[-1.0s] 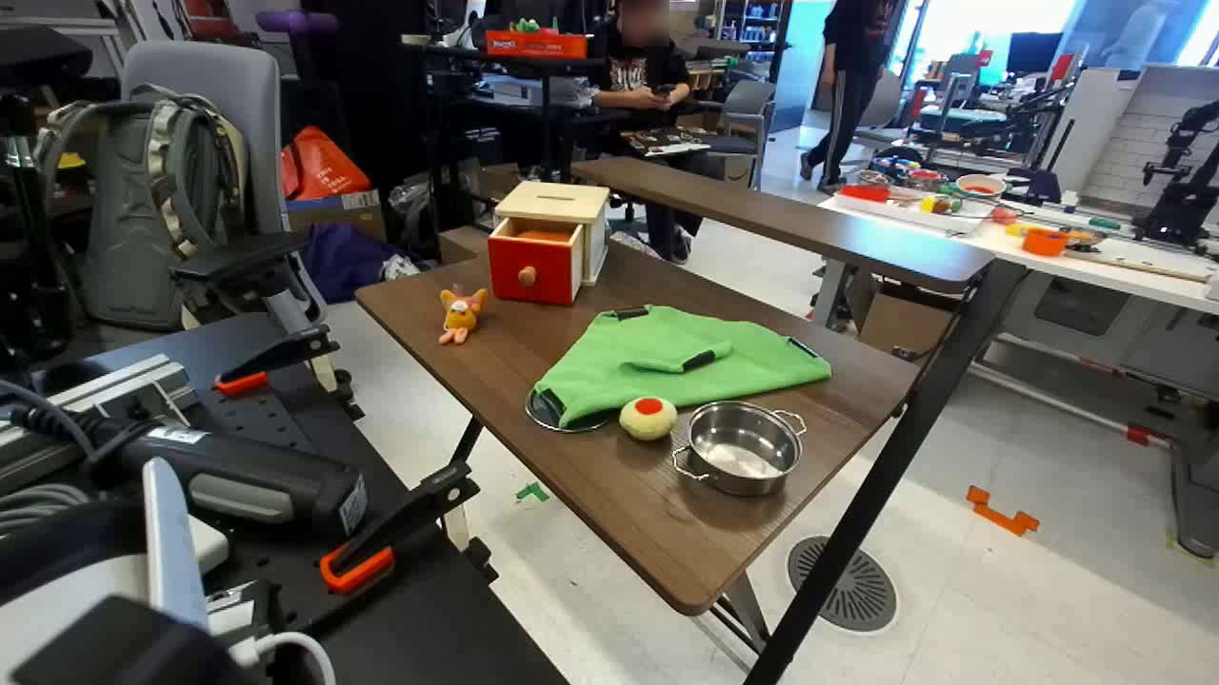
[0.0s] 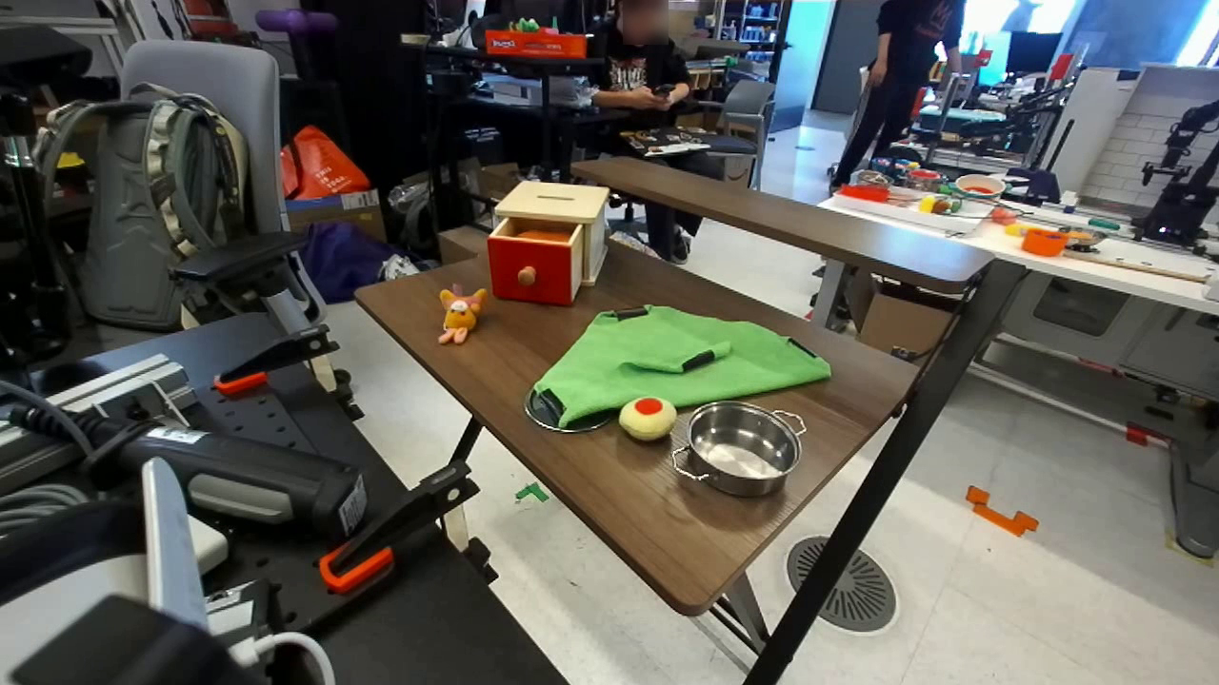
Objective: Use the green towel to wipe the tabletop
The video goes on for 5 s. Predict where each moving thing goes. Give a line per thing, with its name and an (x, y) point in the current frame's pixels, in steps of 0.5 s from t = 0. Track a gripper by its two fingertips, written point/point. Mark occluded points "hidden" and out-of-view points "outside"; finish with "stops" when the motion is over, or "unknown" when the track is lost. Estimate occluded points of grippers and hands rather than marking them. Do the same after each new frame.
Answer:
green towel: (670, 362) (670, 362) (670, 362) (670, 362) (670, 362) (671, 362) (670, 360) (661, 348) (651, 336) (648, 331) (665, 339)
gripper: outside (683, 122)/(607, 110) (712, 226)/(650, 205) (713, 304)/(656, 278) (714, 304)/(657, 279) (702, 359)/(646, 332) (693, 375)/(638, 350) (676, 354)/(624, 333) (665, 318)/(616, 299) (666, 319)/(618, 300) (670, 330)/(622, 309)

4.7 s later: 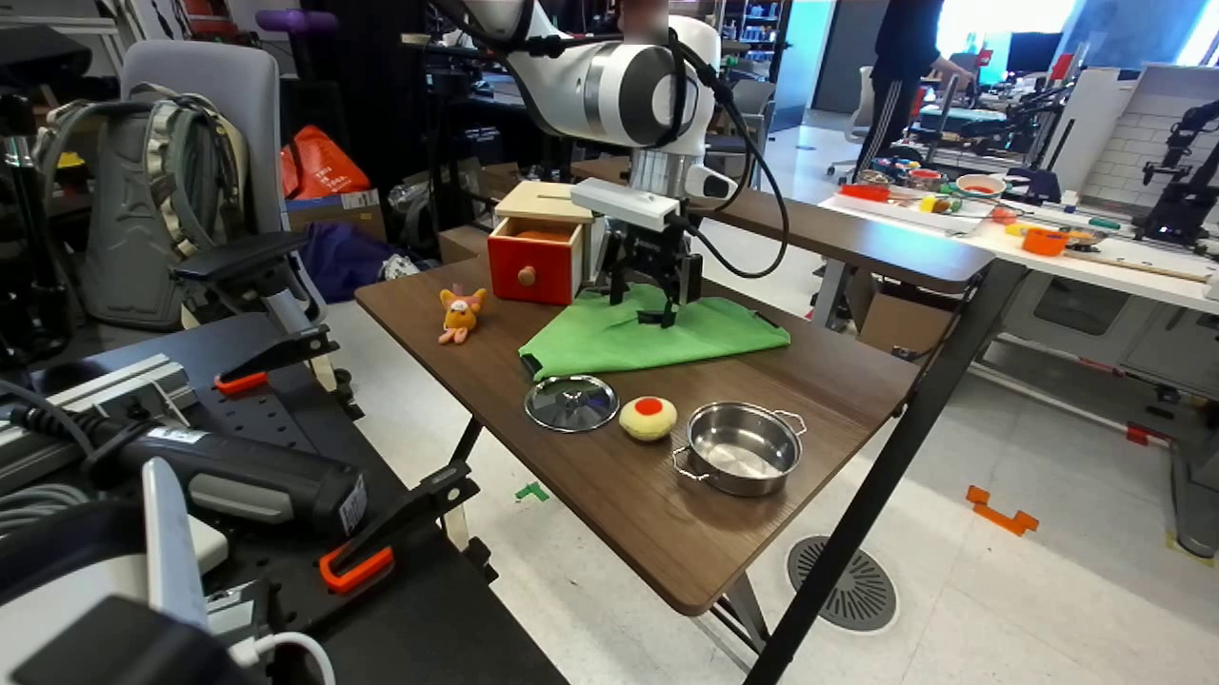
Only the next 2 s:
green towel: (648, 331) (680, 347) (712, 362) (740, 376) (754, 384)
gripper: (666, 327)/(618, 306) (681, 346)/(633, 323) (724, 374)/(674, 345) (763, 398)/(713, 362) (775, 397)/(723, 360)

